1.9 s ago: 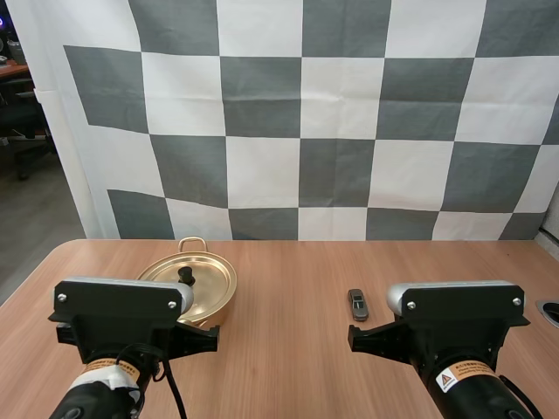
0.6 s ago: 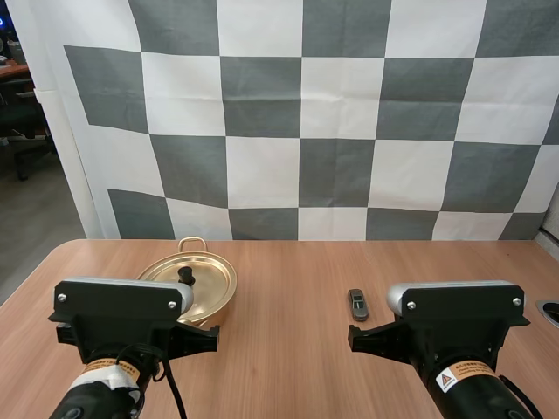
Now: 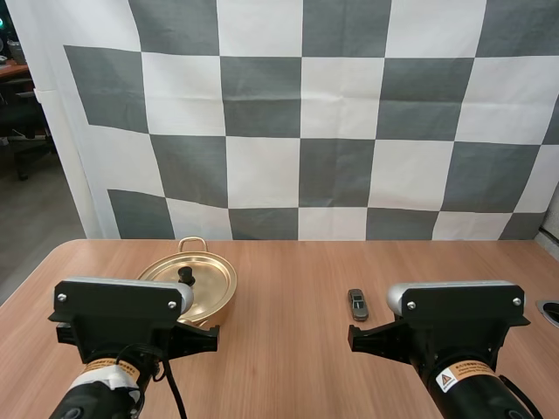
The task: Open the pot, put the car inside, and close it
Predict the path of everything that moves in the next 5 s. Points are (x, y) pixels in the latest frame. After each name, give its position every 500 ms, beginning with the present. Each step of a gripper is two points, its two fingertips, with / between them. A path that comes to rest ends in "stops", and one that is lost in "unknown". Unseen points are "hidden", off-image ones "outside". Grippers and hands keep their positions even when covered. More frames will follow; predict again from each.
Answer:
robot's left gripper: (165, 296)/(165, 296) (165, 293)/(165, 293) (154, 265)/(154, 265) (106, 115)/(106, 115) (141, 91)/(141, 91) (146, 102)/(146, 102) (145, 185)/(145, 185) (130, 181)/(180, 203) (144, 202)/(191, 219) (158, 231)/(200, 244) (171, 256)/(210, 266)
robot's right gripper: (399, 298)/(399, 298) (399, 298)/(399, 298) (415, 256)/(415, 256) (449, 145)/(450, 145) (417, 108)/(417, 108) (415, 58)/(416, 58) (421, 79)/(421, 79) (420, 82)/(420, 82) (420, 82)/(420, 82) (416, 95)/(416, 95) (410, 130)/(410, 130)

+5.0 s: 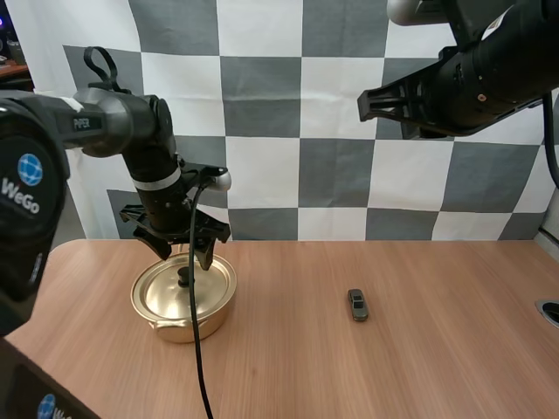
gold lid with black knob: (184, 286) (184, 286) (184, 286) (184, 286) (184, 286) (185, 285) (185, 277) (177, 234) (160, 137) (138, 89) (129, 71)
robot's left gripper: (171, 256)/(210, 266) (168, 263)/(206, 273) (170, 279)/(209, 287) (171, 288)/(209, 298) (181, 292)/(198, 295) (181, 291)/(199, 294) (181, 272)/(196, 275) (177, 250)/(192, 254) (160, 167)/(179, 171) (111, 71)/(141, 77) (108, 69)/(139, 76)
robot's right gripper: (410, 130)/(410, 130) (409, 130)/(410, 130) (409, 130)/(410, 130) (409, 130)/(409, 130) (408, 130)/(409, 130) (408, 130)/(409, 130) (401, 129)/(401, 129) (400, 129)/(400, 129) (400, 129)/(400, 129) (371, 188)/(371, 188) (366, 247)/(367, 247)

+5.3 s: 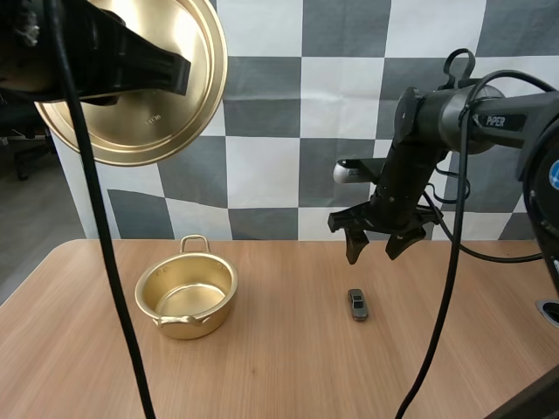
gold lid with black knob: (129, 72) (127, 72) (126, 72) (126, 72) (126, 72) (126, 72) (124, 72) (124, 72) (91, 63) (40, 53) (7, 47)
dark gray toy car: (358, 305) (358, 305) (358, 305) (358, 305) (358, 305) (358, 305) (360, 306) (346, 273) (336, 192) (277, 189) (212, 230)
robot's left gripper: (108, 69)/(139, 76) (106, 69)/(137, 76) (105, 69)/(135, 77) (105, 69)/(135, 77) (105, 69)/(135, 77) (105, 69)/(135, 77) (105, 69)/(135, 77) (105, 69)/(135, 77) (73, 53)/(109, 62) outside/(22, 47) outside
robot's right gripper: (352, 259)/(391, 255) (347, 235)/(386, 231) (336, 271)/(373, 266) (339, 288)/(374, 283) (340, 303)/(374, 298) (339, 309)/(373, 303) (348, 317)/(365, 315) (340, 299)/(356, 298) (323, 163)/(338, 159) (270, 173)/(285, 168) (184, 236)/(198, 229)

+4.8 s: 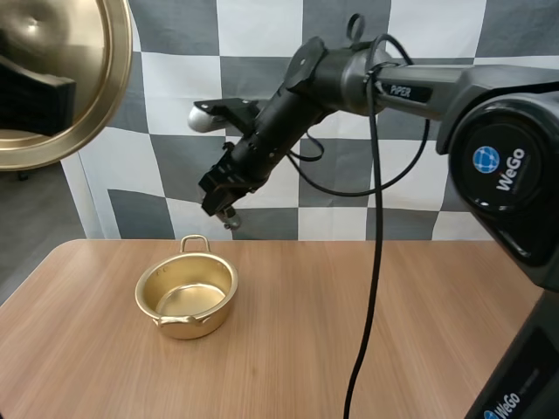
gold lid with black knob: (10, 48) (3, 45) (0, 42) (0, 42) (0, 40) (0, 40) (0, 40) (0, 40) (0, 40) (0, 38) (49, 100)
dark gray toy car: (224, 214) (199, 251) (195, 269) (179, 285) (180, 287) (183, 291) (184, 291) (181, 306) (177, 317) stops
robot's left gripper: outside outside outside outside outside outside outside outside outside outside (16, 104)/(55, 117)
robot's right gripper: (206, 212)/(220, 205) (182, 250)/(196, 243) (180, 267)/(192, 261) (162, 281)/(174, 275) (165, 287)/(176, 280) (167, 291)/(178, 285) (171, 287)/(184, 280) (166, 290)/(188, 278) (154, 267)/(181, 254) (170, 264)/(193, 245) (250, 143)/(284, 132)

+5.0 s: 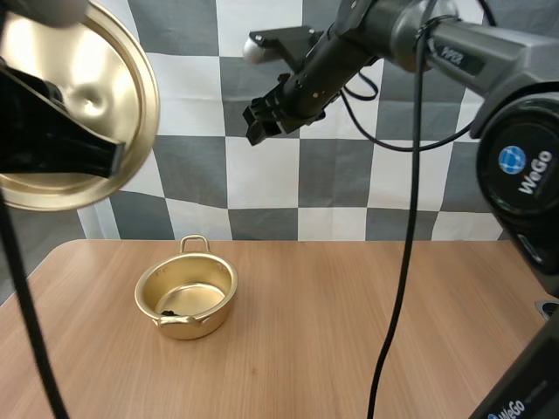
gold lid with black knob: (49, 100) (146, 187) (167, 214) (174, 236) (178, 257) (182, 274) (185, 278) (186, 282) (184, 285) (183, 288) (182, 290)
robot's left gripper: (16, 104)/(55, 117) (133, 183)/(154, 190) (160, 206)/(177, 212) (172, 243)/(187, 248) (175, 262)/(190, 267) (176, 268)/(190, 273) (180, 273)/(195, 277) (169, 268)/(207, 282) (168, 246)/(206, 260) (182, 254)/(186, 255) (165, 166)/(165, 166)
robot's right gripper: (250, 143)/(284, 132) (348, 54)/(395, 48) (380, 36)/(439, 35) (379, 15)/(447, 7) (385, 21)/(453, 11) (385, 21)/(453, 11) (384, 21)/(453, 10) (384, 21)/(453, 10) (384, 22)/(453, 9) (385, 22)/(453, 10) (420, 81)/(422, 81)

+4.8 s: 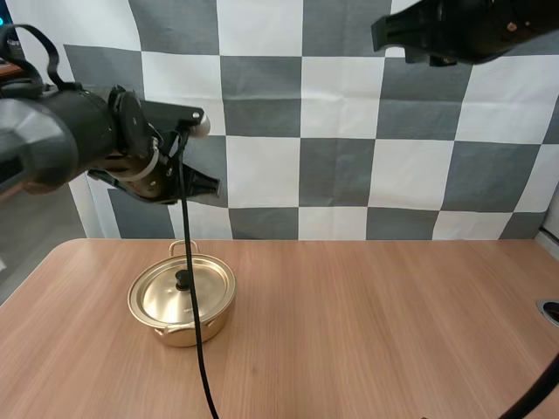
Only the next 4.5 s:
robot's left gripper: (175, 196)/(175, 196) (129, 107)/(129, 107) (121, 141)/(121, 141) (154, 244)/(154, 244) (167, 298)/(167, 298) stops
robot's right gripper: (416, 54)/(426, 53) (406, 133)/(406, 133) (401, 126)/(402, 126) (393, 164)/(393, 164) (376, 230)/(376, 230) (392, 239)/(392, 239) (418, 248)/(418, 248) (395, 271)/(396, 271) (381, 300)/(381, 300) (386, 298)/(387, 298)

